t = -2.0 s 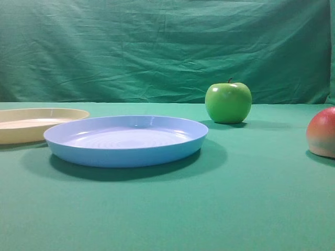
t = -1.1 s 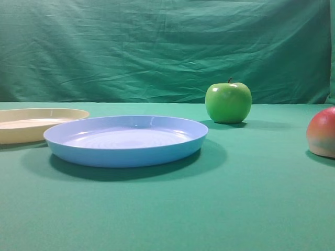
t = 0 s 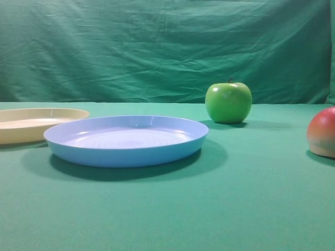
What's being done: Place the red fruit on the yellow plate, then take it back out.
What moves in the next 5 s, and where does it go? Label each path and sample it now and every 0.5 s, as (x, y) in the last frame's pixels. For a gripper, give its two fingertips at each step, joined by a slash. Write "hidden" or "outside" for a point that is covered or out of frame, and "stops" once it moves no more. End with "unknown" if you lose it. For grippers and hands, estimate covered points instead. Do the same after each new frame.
red peach-like fruit: (333, 132) (333, 132) (333, 132) (333, 132) (333, 132) (321, 115) (286, 73) (154, 20) (58, 63) (25, 95) (15, 112)
black robot gripper: outside outside outside outside (318, 112)/(334, 102) (301, 124)/(328, 113) (267, 89)/(302, 75) (138, 31)/(168, 21) (41, 71)/(75, 63) (5, 93)/(46, 91) (0, 86)/(50, 99)

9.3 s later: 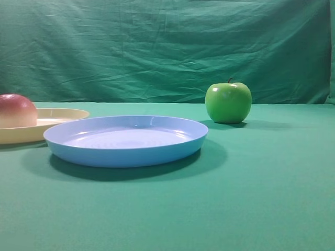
red peach-like fruit: (15, 112) (15, 112) (15, 112) (15, 112) (15, 112) (15, 112) (15, 112) (15, 112) (15, 112) (32, 102) (78, 45)
black robot gripper: outside outside outside outside outside (133, 0)/(183, 10) (38, 10)/(93, 29) (0, 44)/(51, 75) (0, 106)/(42, 115) (18, 112)/(51, 106) (65, 55)/(93, 46)

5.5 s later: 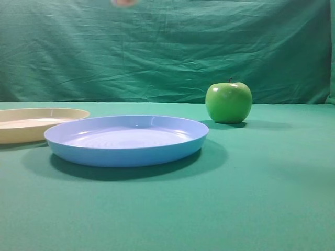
red peach-like fruit: (124, 0) (273, 0) (334, 68) hidden hidden hidden hidden hidden hidden hidden hidden

